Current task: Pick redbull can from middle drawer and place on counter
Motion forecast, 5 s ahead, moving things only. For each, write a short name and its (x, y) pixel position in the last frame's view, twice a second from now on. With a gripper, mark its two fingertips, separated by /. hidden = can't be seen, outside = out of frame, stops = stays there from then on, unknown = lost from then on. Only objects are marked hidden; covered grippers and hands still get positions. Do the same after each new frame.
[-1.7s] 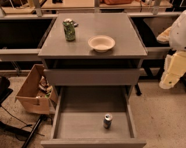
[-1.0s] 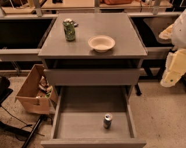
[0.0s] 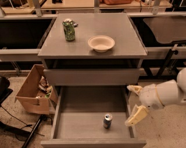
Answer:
Red Bull can: (108, 121) (108, 121) (108, 121) (108, 121) (108, 121) (108, 121) (108, 121) (108, 121) (107, 119) (107, 114) (108, 100)
robot gripper with yellow fingers: (126, 124)/(127, 87) (120, 119)/(125, 86) (117, 119)/(123, 89) (115, 122)/(121, 93) (114, 126)/(119, 98) (111, 127)/(115, 99) (108, 128)/(112, 101) (105, 124)/(106, 107) (104, 121)/(104, 110) (103, 115)/(104, 105) (104, 100)/(105, 91)

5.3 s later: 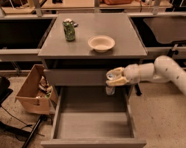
Red Bull can: (111, 84) (116, 59) (119, 35) (117, 22) (115, 18) (113, 18) (110, 16) (108, 19) (109, 22) (110, 24) (110, 25)
robot gripper with yellow fingers: (106, 83)/(107, 74) (111, 55)/(111, 46) (113, 29)/(115, 20) (109, 14)/(113, 8) (107, 10)/(112, 4) (106, 10)/(111, 5) (104, 7)/(110, 3) (101, 11)/(108, 8) (102, 14)/(109, 11) (103, 17)/(110, 14) (99, 20)/(115, 14)

